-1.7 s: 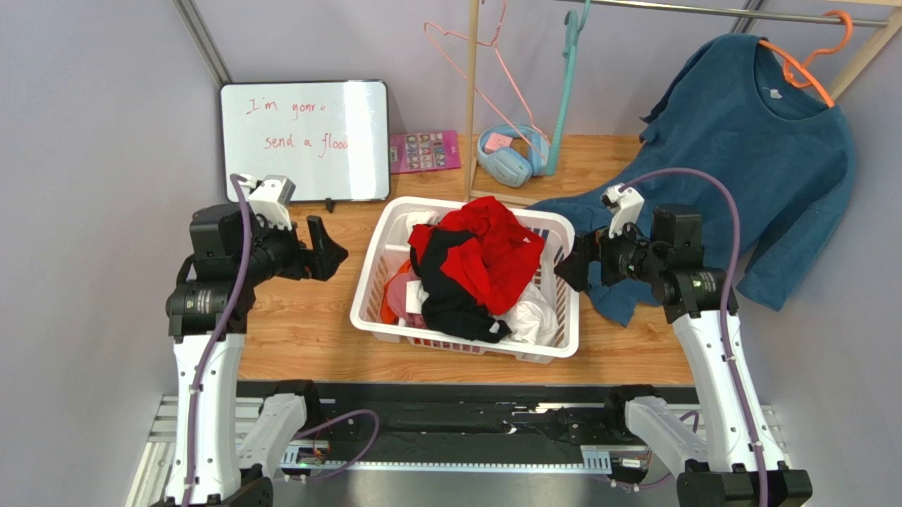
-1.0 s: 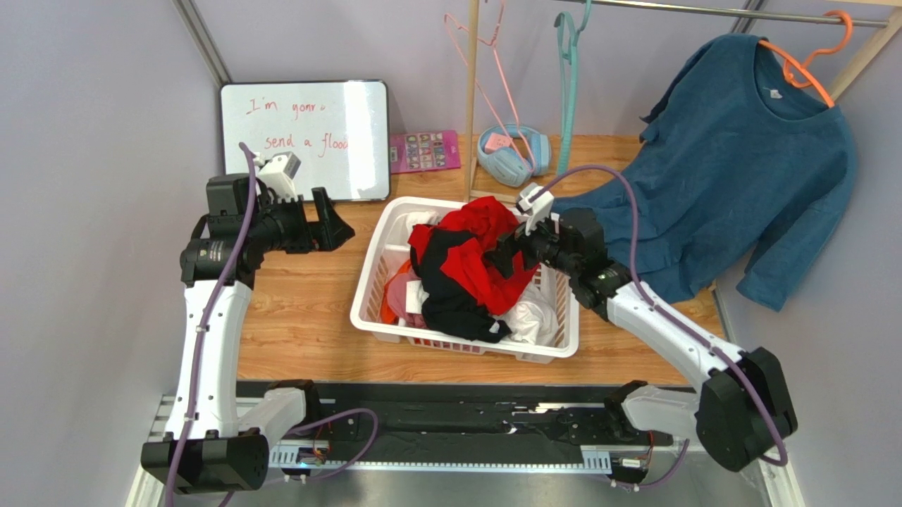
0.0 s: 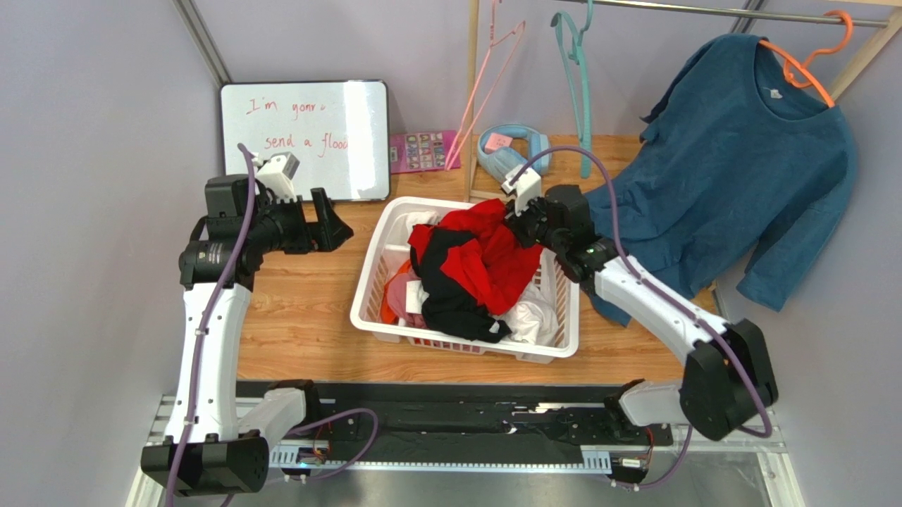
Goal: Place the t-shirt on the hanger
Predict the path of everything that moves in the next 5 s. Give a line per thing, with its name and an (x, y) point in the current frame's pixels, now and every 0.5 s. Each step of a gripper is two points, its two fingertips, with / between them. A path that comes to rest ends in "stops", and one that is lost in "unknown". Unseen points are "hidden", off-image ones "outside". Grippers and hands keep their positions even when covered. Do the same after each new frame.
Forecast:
red t-shirt: (485, 254) (505, 239) (509, 238) (479, 266) (460, 285) (459, 286) (459, 285) (452, 244) (443, 248) (460, 268) (459, 298)
robot's left gripper: (315, 233)/(351, 231) (314, 232)/(350, 233) (314, 215)/(350, 220) (330, 211)/(360, 228) (374, 244)/(388, 273) (456, 276)/(456, 319) (470, 296)/(470, 296) (387, 201)/(387, 201) (367, 228)/(367, 228) (392, 205)/(392, 205) (389, 308)/(385, 328)
robot's right gripper: (506, 219)/(506, 219) (533, 195)/(534, 195) (556, 124)/(556, 123) (438, 286)/(439, 280) (501, 313)/(516, 269) (529, 320)/(541, 292) (540, 280)/(541, 280) (548, 172)/(548, 171) (512, 209)/(513, 208) (539, 162)/(539, 162) (528, 325)/(529, 325)

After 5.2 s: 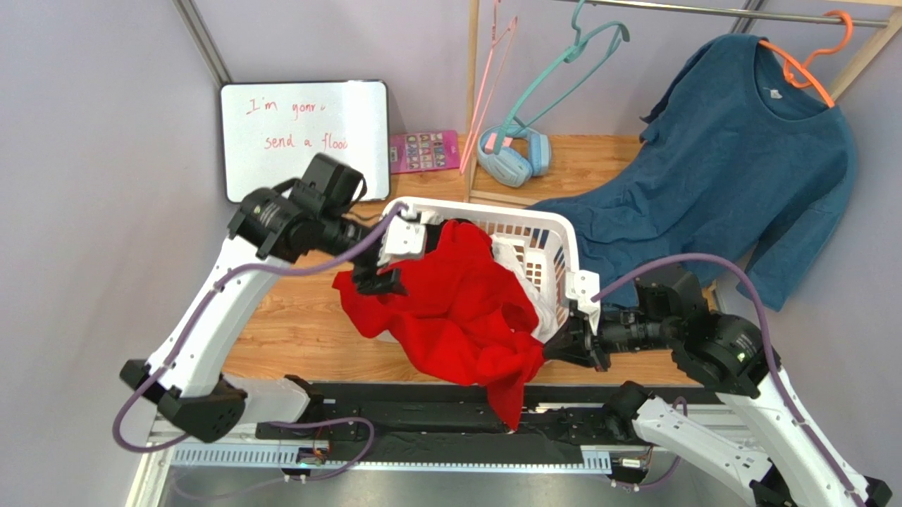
red t-shirt: (452, 310) (448, 324) (455, 325) (453, 326) (455, 303) (457, 212) (453, 184) (459, 258) (465, 287) (471, 289) (472, 290)
robot's left gripper: (415, 262)/(409, 296) (505, 253)/(498, 277) (520, 282)/(509, 304) (513, 309)/(512, 310) (492, 236)/(492, 236) (408, 109)/(408, 109) (369, 62)/(369, 62) (392, 274)/(392, 274) (387, 300)/(392, 324) (381, 242)/(395, 293) (396, 227)/(412, 276)
robot's right gripper: (539, 352)/(539, 351) (544, 371)/(544, 371) (546, 377)/(546, 377) (546, 376)/(546, 376) (554, 340)/(554, 340) (579, 166)/(579, 166) (583, 56)/(583, 55) (541, 278)/(541, 278) (533, 339)/(523, 313) (561, 312)/(570, 253) (562, 84)/(614, 77)

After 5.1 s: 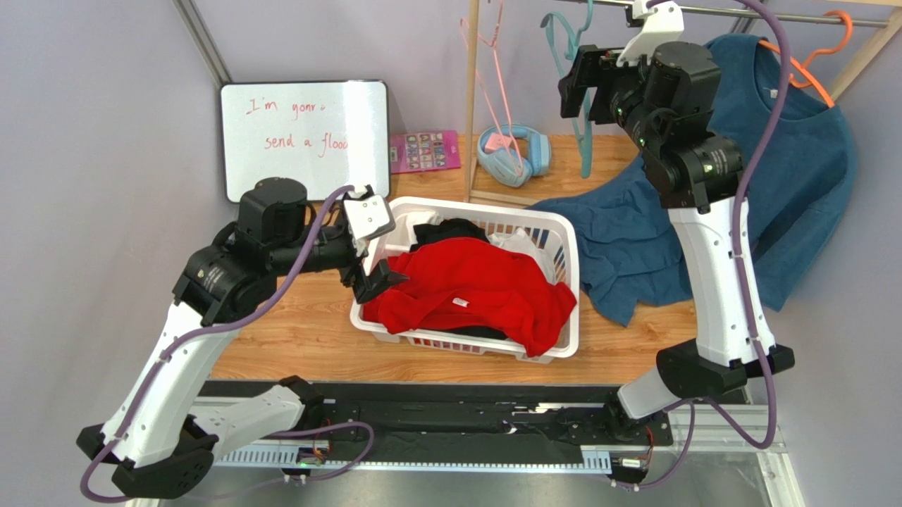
teal plastic hanger: (576, 77) (574, 76) (571, 73) (568, 64) (568, 51) (564, 63) (600, 128) (607, 224) (561, 279) (503, 291) (467, 308)
robot's left gripper: (392, 228)/(409, 276) (382, 228)/(403, 277) (382, 228)/(403, 276) (384, 229)/(404, 276) (385, 231)/(405, 278) (387, 235)/(406, 282) (392, 239)/(409, 287) (399, 252)/(413, 300) (395, 257)/(409, 308) (405, 226)/(415, 282) (416, 293)/(415, 312)
robot's right gripper: (562, 83)/(610, 79) (569, 89)/(579, 89) (563, 92)/(571, 92) (562, 89)/(563, 89) (562, 79)/(562, 79) (560, 91)/(561, 91) (587, 146)/(588, 146) (600, 260)/(600, 260) (571, 324)/(572, 324) (535, 327)/(535, 326) (512, 330)/(512, 329)

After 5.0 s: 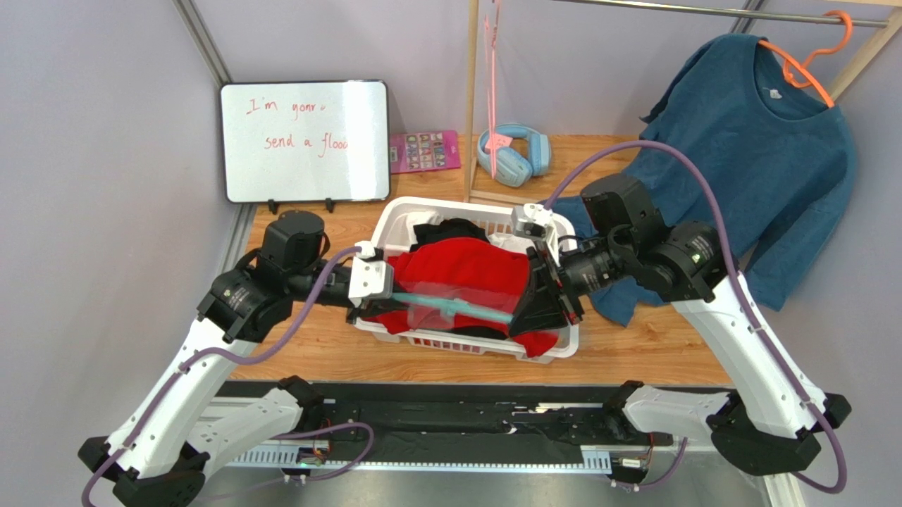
teal plastic hanger: (467, 308) (464, 300) (460, 300) (466, 293) (502, 285) (553, 318) (550, 310) (535, 302) (527, 295) stops
robot's left gripper: (415, 300)/(415, 309) (414, 293)/(414, 295) (411, 286)/(411, 288) (413, 280)/(413, 282) (402, 265)/(406, 306) (418, 295)/(415, 328) (418, 295)/(418, 302) (418, 292)/(418, 292) (422, 283)/(422, 283) stops
robot's right gripper: (510, 329)/(510, 327) (478, 330)/(474, 275) (458, 309)/(459, 274) (456, 290)/(457, 283) (512, 282)/(512, 281) (563, 320)/(563, 319) (558, 311)/(559, 309) (542, 304)/(542, 302) (530, 294)/(531, 293) (527, 299)/(527, 298) (521, 290)/(521, 289)

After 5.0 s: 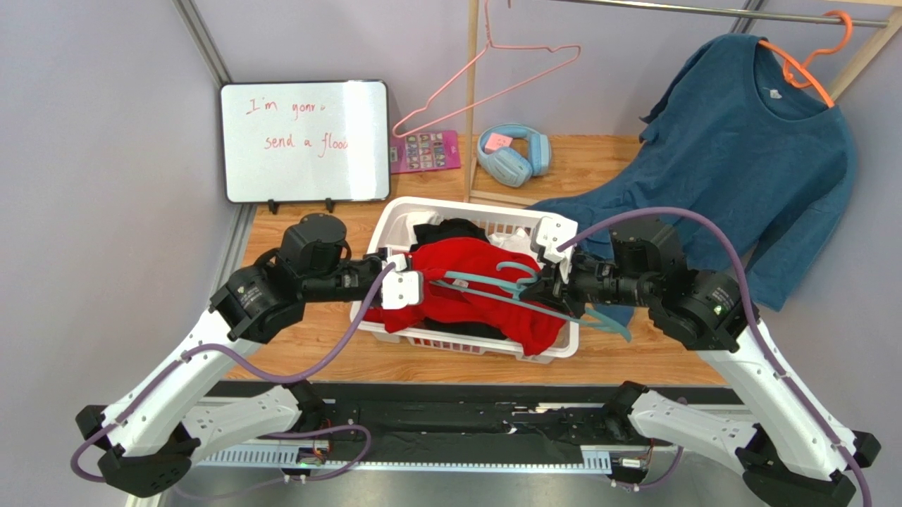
red t-shirt: (468, 290) (467, 289) (465, 287) (463, 286) (458, 286) (459, 285) (457, 280) (454, 275) (451, 272) stops
teal plastic hanger: (521, 296) (501, 290) (477, 281) (470, 279) (463, 278) (459, 276) (456, 235) (447, 222) (445, 220) (439, 219) (437, 225)
robot's left gripper: (424, 279)/(424, 279) (438, 274)/(438, 274) (444, 275)/(444, 275) (410, 251)/(407, 280) (430, 271)/(427, 282) (429, 276)/(429, 277) (430, 238)/(431, 241) (422, 231)/(424, 233) (421, 228)/(423, 230) (414, 226)/(416, 228) (400, 238)/(402, 240)
robot's right gripper: (522, 291)/(522, 289) (501, 286)/(501, 284) (473, 275)/(473, 274) (472, 276)/(472, 275) (458, 274)/(458, 272) (463, 285)/(478, 232) (517, 249)/(550, 227) (473, 245)/(509, 231) (450, 258)/(492, 242) (490, 254)/(523, 248) (536, 237)/(549, 236)

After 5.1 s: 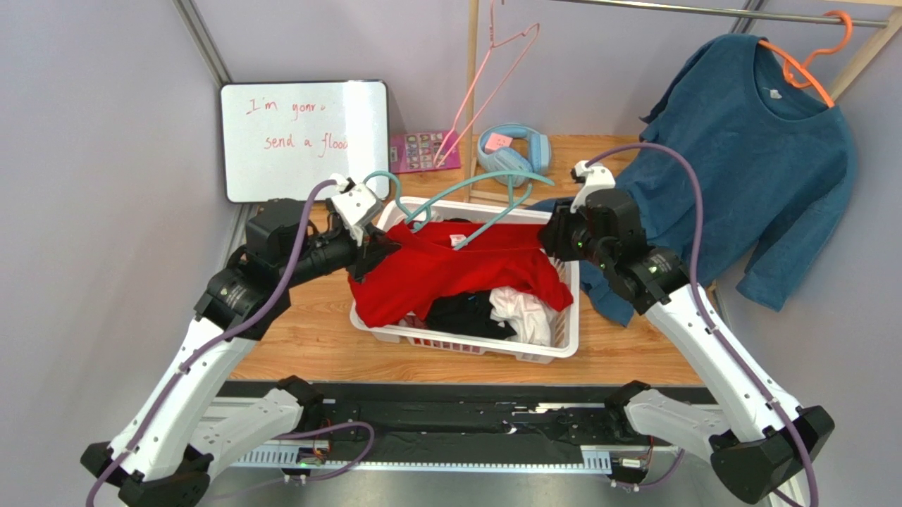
red t-shirt: (455, 266) (453, 269) (452, 264) (454, 262) (456, 261) (454, 257) (447, 244) (451, 242) (463, 257) (469, 263) (475, 268)
teal plastic hanger: (437, 227) (433, 237) (429, 233) (435, 227) (437, 222) (434, 212) (421, 197) (419, 184) (430, 194) (442, 200) (451, 206)
robot's left gripper: (398, 241)/(399, 243) (391, 246)/(392, 249) (385, 231)/(386, 234) (393, 222)/(394, 224) (398, 220)/(399, 223) (397, 209)/(398, 211) (384, 187)/(385, 190) (375, 157)/(376, 160) (401, 173)/(402, 175) (415, 179)/(415, 182) (422, 188)/(422, 191)
robot's right gripper: (542, 236)/(551, 235) (544, 241)/(545, 241) (547, 231)/(547, 231) (561, 232)/(562, 232) (554, 218)/(554, 218) (506, 237)/(529, 212) (541, 226)/(570, 179) (525, 211)/(535, 183) (505, 220)/(508, 209) (494, 233)/(503, 190) (474, 206)/(475, 203)

